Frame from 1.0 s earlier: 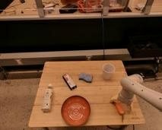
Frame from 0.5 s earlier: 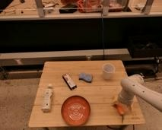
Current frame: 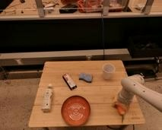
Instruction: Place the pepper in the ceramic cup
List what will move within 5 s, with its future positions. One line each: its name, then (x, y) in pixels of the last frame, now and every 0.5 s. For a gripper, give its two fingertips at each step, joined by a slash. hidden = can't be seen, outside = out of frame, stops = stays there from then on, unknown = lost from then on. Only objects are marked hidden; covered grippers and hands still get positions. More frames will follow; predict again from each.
orange pepper: (121, 110) (121, 108) (121, 107) (121, 105) (121, 104) (121, 102) (122, 101) (122, 99) (122, 98) (121, 95) (121, 93)
robot's right gripper: (124, 112)/(113, 107) (121, 110)/(115, 108) (121, 110)/(114, 108) (122, 110)/(114, 108) (120, 107)/(119, 107) (120, 103)/(119, 103) (121, 100)/(120, 99) (122, 97)/(121, 96) (123, 96)/(119, 95) (125, 95)/(116, 94) (127, 95)/(115, 92)

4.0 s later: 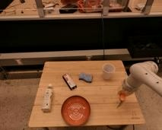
orange pepper: (122, 98) (121, 95) (121, 93) (121, 91) (120, 88) (120, 86) (120, 83) (119, 81) (119, 78) (119, 76) (118, 73)
robot's right gripper: (123, 96)/(119, 95) (125, 95)/(116, 94) (127, 95)/(115, 92) (123, 92)/(120, 91) (123, 88)/(121, 88) (122, 85)/(120, 85) (122, 82)/(120, 82) (120, 79)/(119, 79) (119, 75)/(117, 75) (118, 73)/(116, 73) (117, 71)/(115, 71)

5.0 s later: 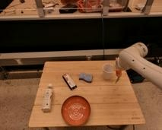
orange pepper: (118, 73) (118, 73) (118, 73) (118, 73) (118, 72) (118, 72) (117, 72) (117, 71) stops
robot's right gripper: (117, 71)/(115, 71) (117, 70)/(115, 71) (117, 70)/(115, 70) (117, 70)/(115, 70) (116, 69)/(115, 70) (116, 69)/(115, 70) (116, 69)/(114, 69) (115, 68)/(113, 69) stops

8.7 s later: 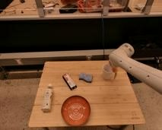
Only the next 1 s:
robot's right gripper: (113, 68)/(110, 68) (114, 67)/(107, 70) (116, 65)/(102, 74)

